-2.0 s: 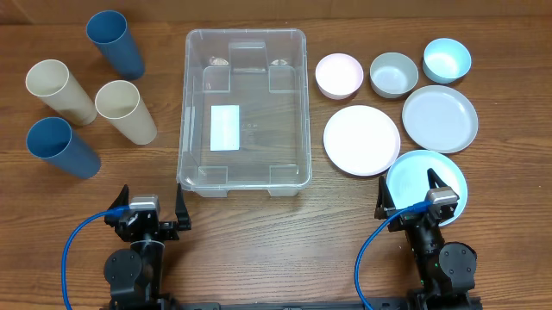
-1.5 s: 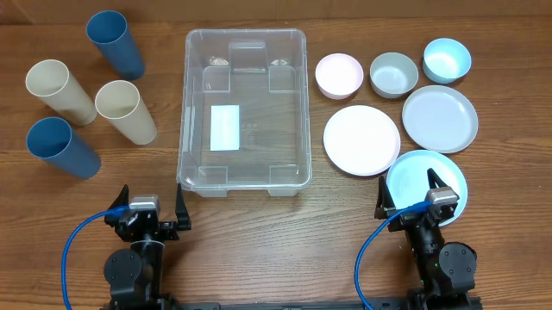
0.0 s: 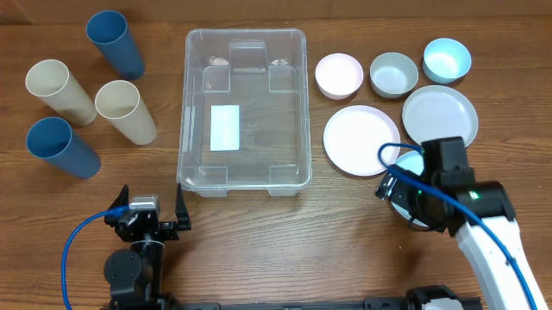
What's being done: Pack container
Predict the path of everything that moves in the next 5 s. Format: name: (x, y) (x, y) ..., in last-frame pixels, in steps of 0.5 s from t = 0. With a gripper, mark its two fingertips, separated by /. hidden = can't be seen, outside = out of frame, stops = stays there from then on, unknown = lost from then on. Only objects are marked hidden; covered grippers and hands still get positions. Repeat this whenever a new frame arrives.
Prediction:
light blue plate: (427, 188) (427, 188) (427, 188) (410, 185) (378, 178) (326, 163) (273, 148) (243, 141) (246, 146) (248, 150) (248, 150)
pale pink plate: (361, 140) (361, 140) (361, 140) (351, 133) (344, 128) (341, 126) (338, 124) stops
robot's right gripper: (382, 185)/(421, 208) (412, 186)/(440, 223) (412, 214)/(425, 242) (418, 229)/(418, 230) (426, 191)/(426, 191) (398, 104)/(398, 104) (288, 117)/(289, 117) (278, 143)/(279, 143) (261, 138)/(282, 136) (365, 83)/(393, 102) (360, 140)/(377, 152)

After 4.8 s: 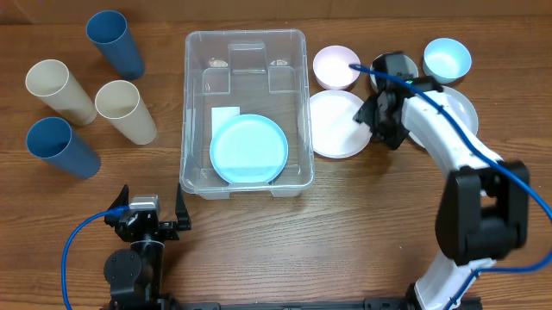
pale pink plate: (336, 123) (336, 123) (345, 128) (312, 132) (279, 136) (247, 139) (248, 143) (250, 147) stops
grey plate: (440, 119) (440, 119) (440, 119) (440, 119) (440, 119) (440, 119) (440, 119) (440, 119) (440, 119) (440, 119) (428, 128)
robot's right gripper: (365, 121)/(387, 138) (366, 145)/(366, 145) (375, 148)/(375, 148) (398, 127)/(398, 127) (354, 108)/(354, 108) (286, 138)/(286, 138) (271, 143)/(291, 142) (388, 69)/(415, 85) (449, 138)/(464, 158) (444, 150)/(452, 163) (446, 161)/(447, 161)

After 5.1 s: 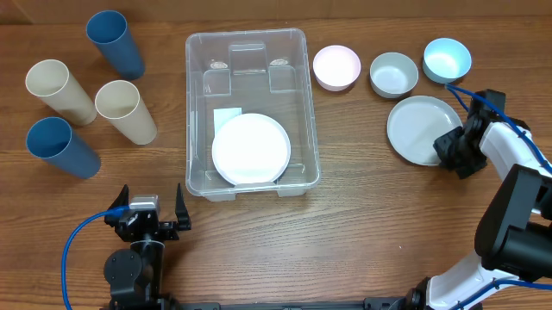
grey plate: (425, 130) (408, 105) (289, 117) (257, 144) (254, 151) (251, 150) (248, 150) stops
pink bowl: (336, 68) (336, 68) (336, 68) (336, 68) (336, 68) (336, 68) (336, 68) (336, 68) (337, 77) (328, 86) (277, 75)
robot's right gripper: (445, 164)/(445, 164) (466, 123)/(466, 123) (342, 117)/(342, 117) (284, 144)/(298, 145) (285, 115)/(308, 116) (335, 152)/(359, 157) (313, 147)/(342, 152) (349, 77)/(370, 96) (345, 85)/(354, 93) (359, 95)/(359, 95) (307, 63)/(308, 63)

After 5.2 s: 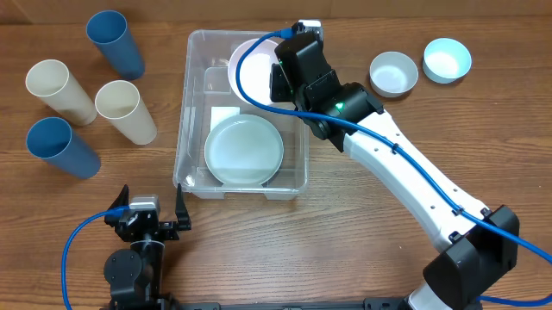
pink bowl: (260, 71) (256, 107) (249, 122) (230, 155) (230, 155) (230, 154) (230, 149) (234, 103) (256, 84) (262, 86) (262, 86)
robot's right gripper: (288, 69)/(289, 69) (280, 104)/(281, 104) (276, 84)/(279, 83) (278, 83)/(287, 83) (259, 141)/(276, 137) (245, 147)/(260, 142) (251, 147)/(251, 147) (258, 99)/(258, 99) (282, 80)/(282, 80) (268, 65)/(284, 62) (401, 43)/(414, 52)

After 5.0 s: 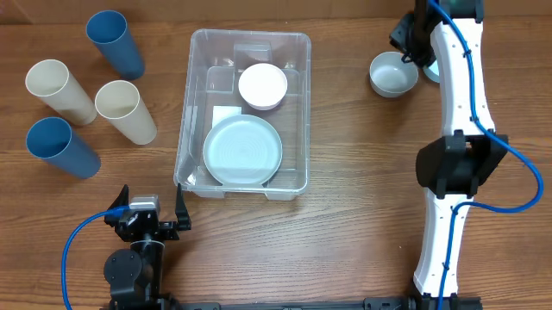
grey bowl: (393, 75) (393, 75) (350, 43) (295, 46) (262, 82) stops
light blue bowl: (447, 60) hidden (447, 60) (447, 60) (447, 60) (447, 60) (447, 60) (447, 60) (447, 60) (447, 60) (415, 66)
robot's right gripper: (401, 47)/(414, 57) (407, 89)/(416, 98) (412, 59)/(412, 59) (291, 49)/(291, 49) (283, 70)/(291, 70) (275, 66)/(275, 66) (289, 70)/(289, 70) (341, 7)/(370, 16) (464, 50)/(484, 72) (453, 76)/(465, 88) (430, 83)/(430, 84)

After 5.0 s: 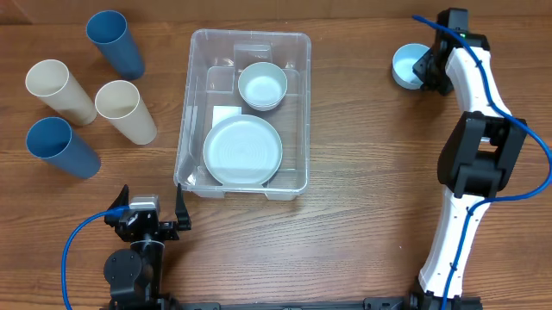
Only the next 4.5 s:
light blue bowl: (415, 66) (384, 52) (326, 40) (247, 68) (260, 77) (266, 84) stops
robot's left gripper: (129, 187)/(178, 185) (129, 187)/(178, 185) (129, 187)/(178, 185) (129, 187)/(178, 185) (129, 187)/(178, 185) (129, 187)/(178, 185) (129, 187)/(178, 185) (134, 185)/(182, 186) (126, 176)/(185, 189) (140, 115)/(186, 115)
robot's right gripper: (430, 83)/(430, 84) (413, 65)/(413, 65) (322, 52)/(322, 52) (270, 75)/(270, 75) (282, 72)/(285, 71) (246, 65)/(288, 58) outside/(449, 28) (500, 2)/(535, 40) stops

